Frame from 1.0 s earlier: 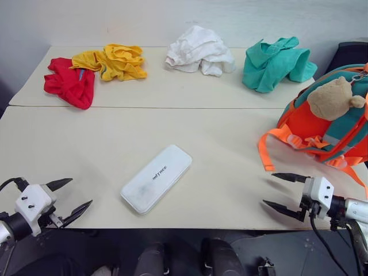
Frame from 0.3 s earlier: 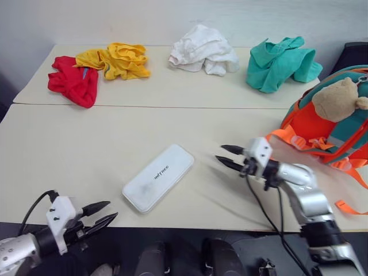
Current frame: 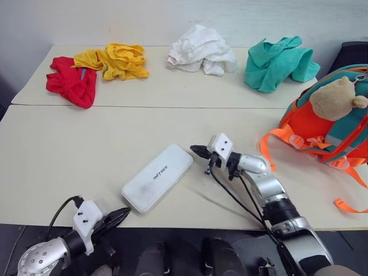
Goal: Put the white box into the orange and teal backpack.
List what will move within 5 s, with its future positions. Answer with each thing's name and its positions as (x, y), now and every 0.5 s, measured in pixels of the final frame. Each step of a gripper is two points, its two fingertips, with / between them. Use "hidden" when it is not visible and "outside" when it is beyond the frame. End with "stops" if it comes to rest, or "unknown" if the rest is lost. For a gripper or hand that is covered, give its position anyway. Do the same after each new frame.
white box: (157, 179) (147, 175) (144, 179) (149, 178) (159, 178) (162, 177) (157, 175) (154, 174) (147, 158) (137, 154) (118, 148)
orange and teal backpack: (335, 117) (335, 117) (335, 117) (335, 117) (335, 117) (335, 117) (335, 117) (335, 117) (335, 117) (314, 115) (280, 113)
beige plush zipper charm: (334, 99) (334, 99) (334, 99) (334, 99) (334, 99) (334, 99) (334, 99) (334, 99) (334, 99) (301, 98) (245, 97)
left gripper: (129, 208)/(131, 210) (125, 195)/(127, 198) (101, 210)/(102, 212) (111, 187)/(112, 190) (122, 171)/(122, 174) (110, 165)/(108, 166) (139, 172)/(135, 175) (141, 175)/(137, 177) (134, 166)/(130, 164) (126, 164)/(122, 162) (110, 157)/(106, 156)
right gripper: (190, 146)/(190, 148) (190, 162)/(190, 164) (195, 161)/(195, 163) (183, 159)/(183, 161) (201, 176)/(201, 178) (211, 175)/(211, 177) (195, 174)/(195, 175) (204, 176)/(204, 177) (318, 165)/(293, 174) (315, 155)/(293, 161) (252, 147)/(240, 150)

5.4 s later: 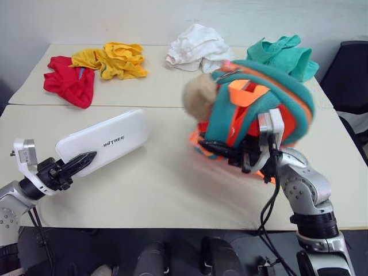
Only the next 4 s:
white box: (102, 143) (90, 128) (143, 128) (198, 112) hidden hidden hidden hidden hidden
orange and teal backpack: (253, 111) (219, 125) (229, 126) (232, 126) (231, 128) (229, 128) (225, 128) (223, 127) (227, 122)
beige plush zipper charm: (200, 97) (191, 139) (196, 137) (197, 135) (199, 143) (198, 144) (169, 122) (144, 118) (152, 110)
left gripper: (97, 152)/(93, 151) (83, 143)/(78, 143) (130, 141)/(127, 137) (194, 123)/(193, 116) (165, 146)/(165, 124) (183, 155)/(178, 125) (170, 128)/(165, 110) (143, 119)/(141, 111) (151, 110)/(148, 102)
right gripper: (201, 141)/(198, 142) (213, 163)/(209, 163) (212, 166)/(209, 167) (214, 167)/(210, 167) (216, 164)/(213, 165) (213, 161)/(211, 162) (211, 160)/(208, 161) (213, 159)/(211, 160) (218, 154)/(215, 155)

